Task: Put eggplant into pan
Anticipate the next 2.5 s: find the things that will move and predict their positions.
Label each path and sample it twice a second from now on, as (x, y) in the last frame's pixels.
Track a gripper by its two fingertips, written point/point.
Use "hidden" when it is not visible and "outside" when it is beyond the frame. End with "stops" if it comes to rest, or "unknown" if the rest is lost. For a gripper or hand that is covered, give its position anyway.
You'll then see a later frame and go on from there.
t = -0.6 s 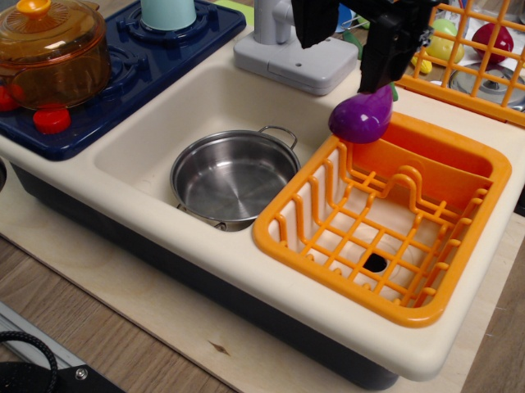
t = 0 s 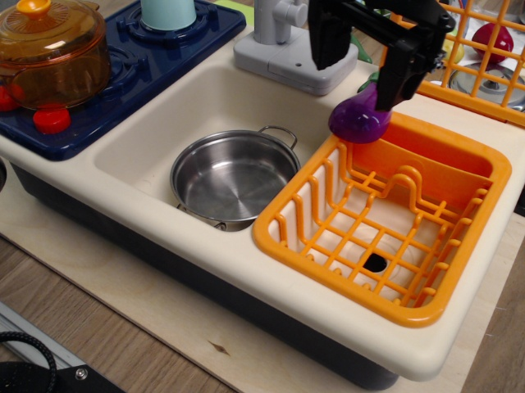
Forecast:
purple toy eggplant: (363, 111) (364, 112) (365, 117) (330, 115) (244, 88) (202, 107)
black robot gripper: (324, 66)/(384, 109) (339, 93)/(394, 133) (341, 115)/(386, 152) (307, 113)/(348, 153) (223, 90)/(261, 129) (182, 110)/(217, 148)

